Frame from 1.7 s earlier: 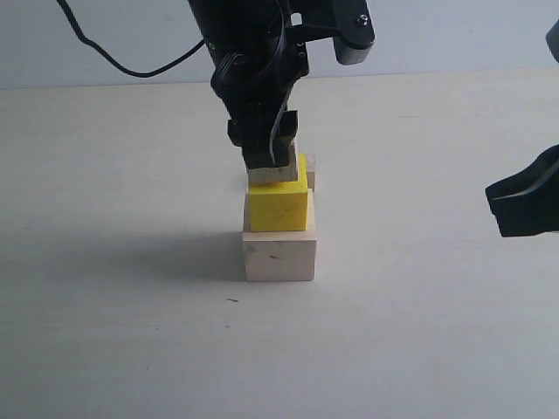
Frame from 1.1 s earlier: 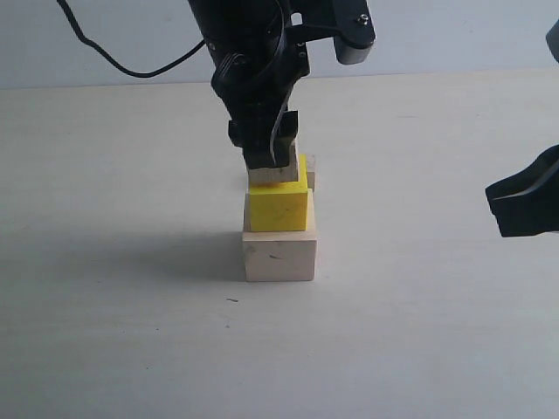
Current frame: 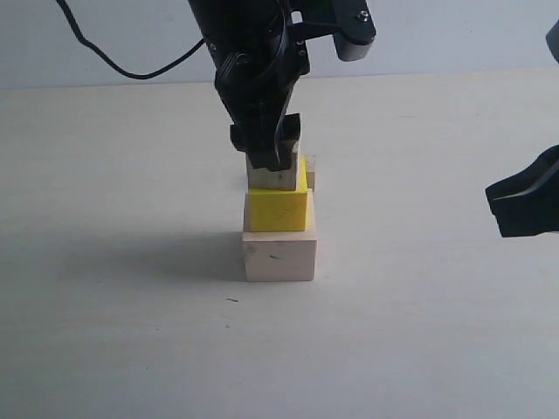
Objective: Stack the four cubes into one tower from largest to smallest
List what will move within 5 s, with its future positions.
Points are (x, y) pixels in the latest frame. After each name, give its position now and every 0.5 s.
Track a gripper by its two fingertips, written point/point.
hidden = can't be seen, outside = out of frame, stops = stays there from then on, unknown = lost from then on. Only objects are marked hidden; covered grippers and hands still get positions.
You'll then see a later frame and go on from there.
robot's left gripper: (278, 116)/(283, 169) (280, 111)/(288, 165) (281, 110)/(290, 163) (246, 38)/(248, 43) (57, 32)/(57, 32) outside outside (12, 203)/(13, 203) (19, 206)/(20, 206) stops
robot's right gripper: (487, 203)/(487, 203) (487, 203)/(487, 203) (487, 203)/(487, 203) (487, 204)/(488, 204) (491, 196)/(492, 196) (485, 188)/(486, 188) (483, 189)/(483, 189) (483, 182)/(484, 182) (450, 115)/(450, 115) (411, 44)/(411, 44) (407, 38)/(407, 38)

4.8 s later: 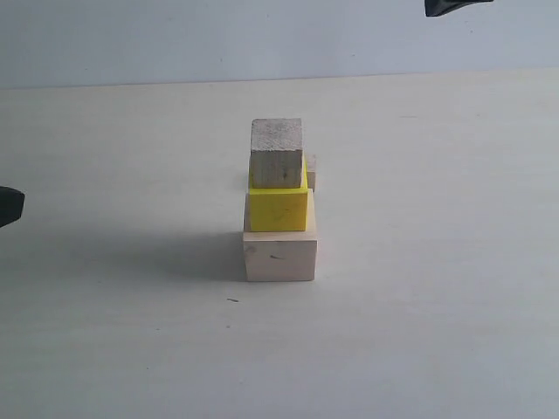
small wooden cube: (302, 173) (302, 173) (302, 173) (302, 173) (302, 173) (302, 173) (302, 173) (311, 171) (327, 168) stops
robot's right gripper: (428, 8)/(429, 9) (374, 84)/(374, 84) (321, 116)/(364, 128) (301, 128)/(344, 146) (294, 140)/(338, 153) (296, 147)/(341, 157) (291, 162)/(335, 173) (305, 161)/(350, 169) (324, 159)/(371, 164) (310, 146)/(357, 153) (313, 145)/(357, 150)

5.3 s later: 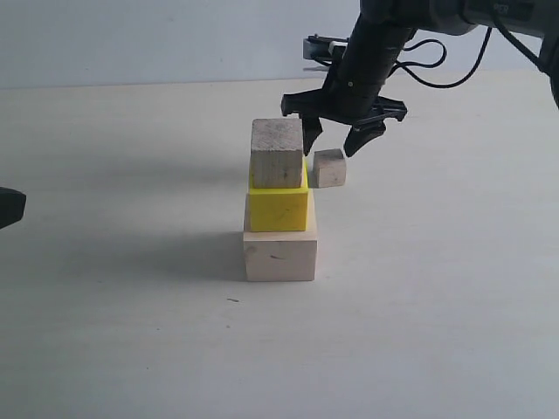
small wooden cube: (329, 168) (329, 168) (330, 168) (332, 168) (336, 163) (352, 137) (368, 112) (342, 101) (292, 60) (274, 83) (280, 91)
robot's left gripper: (22, 208)/(22, 208) (22, 208)/(22, 208) (22, 208)/(22, 208) (22, 208)/(22, 208) (22, 208)/(22, 208) (22, 208)/(22, 208) (22, 208)/(22, 208) (22, 203)/(23, 203) (20, 184)/(21, 184) stops
robot's right gripper: (308, 149)/(353, 151) (315, 162)/(358, 162) (321, 167)/(359, 164) (320, 163)/(358, 159) (322, 160)/(352, 156) (351, 53)/(391, 51) (357, 93)/(407, 93) (308, 101)/(361, 107) (243, 39)/(305, 46) (217, 85)/(275, 91) (244, 72)/(300, 81)

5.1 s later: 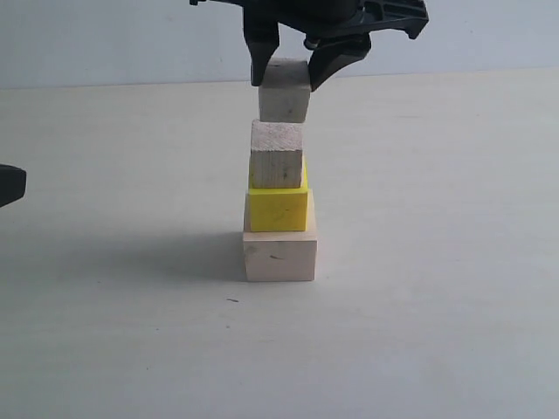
small wooden cube: (285, 90) (281, 107) (280, 107) (281, 108) (281, 114) stops
robot's right gripper: (249, 76)/(304, 83) (248, 93)/(301, 98) (246, 94)/(299, 99) (247, 95)/(300, 100) (249, 101)/(301, 105) (249, 101)/(301, 105) (248, 101)/(302, 105) (243, 101)/(306, 105) (237, 104)/(300, 109) stops

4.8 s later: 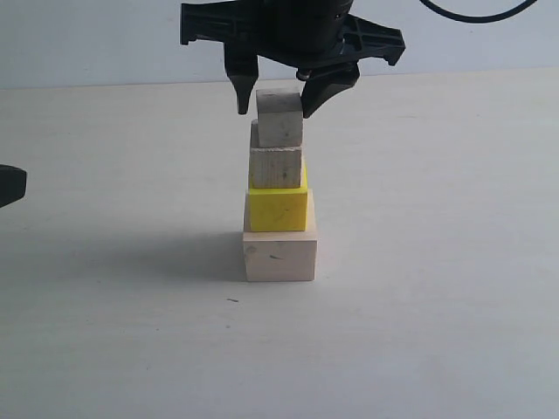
robot's left gripper: (23, 186)/(24, 186) (23, 186)/(24, 186) (23, 186)/(24, 186) (23, 187)/(24, 187) (26, 215)/(27, 216) (26, 215)/(27, 216) outside outside outside outside outside
robot's right gripper: (237, 104)/(300, 110) (237, 105)/(300, 109) (253, 54)/(321, 57) outside (494, 132)/(495, 132) (553, 127)/(553, 127) stops

